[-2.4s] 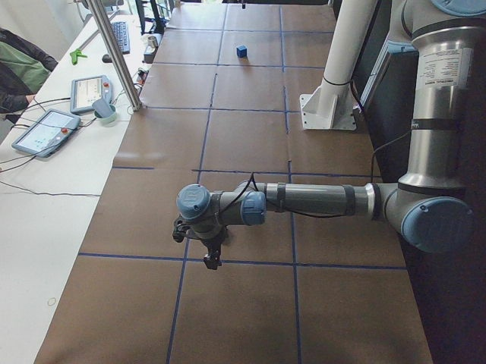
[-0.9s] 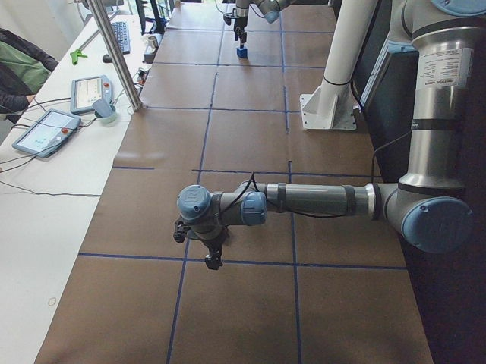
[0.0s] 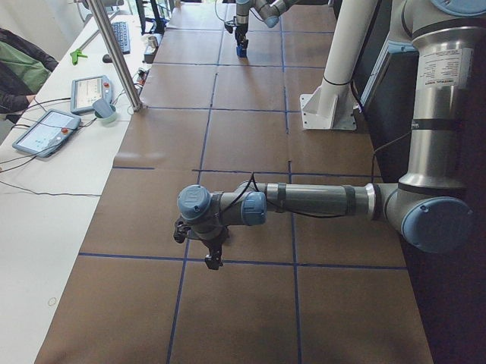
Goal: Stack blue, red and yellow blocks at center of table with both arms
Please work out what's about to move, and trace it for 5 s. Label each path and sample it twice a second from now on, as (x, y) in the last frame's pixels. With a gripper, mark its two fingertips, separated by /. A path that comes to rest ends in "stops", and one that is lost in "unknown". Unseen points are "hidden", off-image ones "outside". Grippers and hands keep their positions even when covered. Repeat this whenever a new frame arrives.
blue block: (241, 52) (237, 64) (233, 77) (237, 103) (241, 108) stops
robot's left gripper: (220, 264)/(226, 239) (219, 263)/(226, 238) (219, 263)/(226, 237) (219, 263)/(226, 237) (219, 263)/(226, 237) (219, 263)/(226, 237) (216, 257)/(224, 232) (206, 246)/(215, 222) (196, 236)/(209, 213) (207, 223)/(220, 203) (224, 210)/(235, 193)
robot's right gripper: (243, 55)/(239, 50) (236, 59)/(235, 55) (232, 80)/(232, 75) (236, 107)/(237, 101) (240, 112)/(241, 105) (236, 107)/(237, 97) (220, 78)/(220, 68) (218, 41)/(215, 33) (237, 11)/(231, 5) (251, 3)/outside (253, 3)/outside

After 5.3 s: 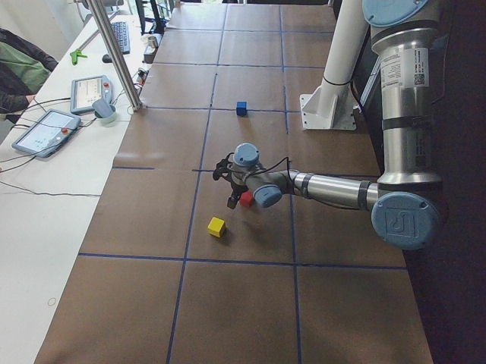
red block: (247, 199) (248, 197) (248, 188) (247, 157) (247, 127) (245, 103) (243, 100) (240, 98) stops
robot's left gripper: (234, 207)/(243, 190) (243, 204)/(252, 187) (246, 200)/(251, 191) (244, 186)/(248, 177) (245, 134)/(248, 126) (245, 104)/(246, 97) (244, 101)/(245, 94) (241, 102)/(242, 95) (238, 104)/(238, 97) stops

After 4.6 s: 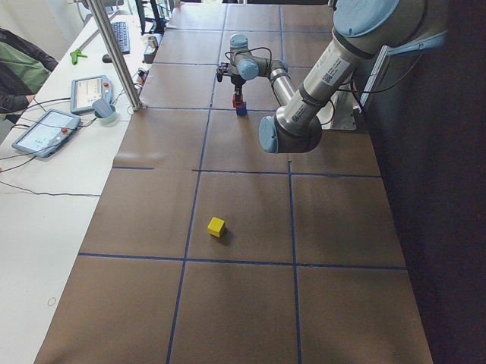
robot's left gripper: (238, 106)/(239, 99) (239, 105)/(240, 98) (239, 106)/(240, 99) (239, 106)/(240, 99) (240, 105)/(241, 98) (241, 105)/(242, 98) (240, 103)/(242, 91) (229, 115)/(234, 102) (207, 156)/(218, 142) (206, 210)/(220, 193) (209, 234)/(222, 216)

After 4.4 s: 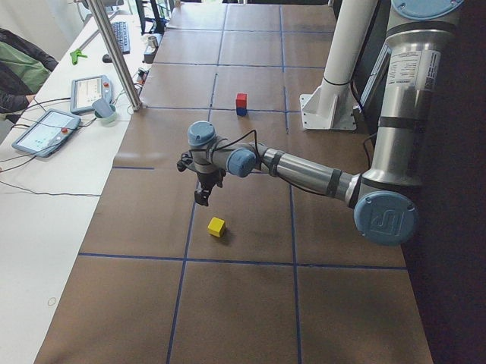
yellow block: (216, 227) (216, 227) (216, 227) (216, 227) (218, 224) (215, 206) (208, 178) (219, 131) (234, 100) (245, 91) (242, 90)
robot's left gripper: (206, 205)/(219, 188) (209, 233)/(222, 215) (209, 237)/(220, 218) (213, 234)/(222, 215) (219, 233)/(228, 214) (217, 221)/(223, 211) (210, 187)/(214, 177) (221, 134)/(222, 125) (240, 102)/(240, 94) (249, 99)/(249, 92) (246, 98)/(246, 91)

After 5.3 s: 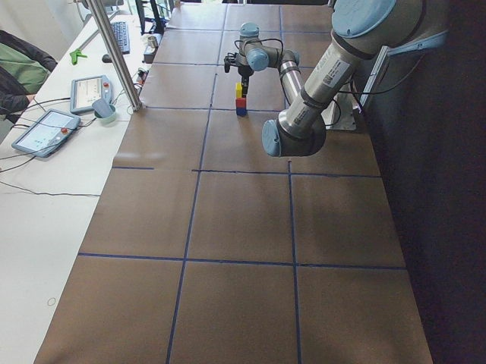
robot's left gripper: (244, 98)/(244, 91) (242, 100)/(242, 93) (242, 98)/(242, 92) (242, 99)/(243, 91) (242, 98)/(243, 87) (235, 99)/(237, 86) (214, 129)/(220, 115) (202, 187)/(212, 168) (224, 237)/(231, 213) (238, 258)/(242, 233) (242, 263)/(246, 236)

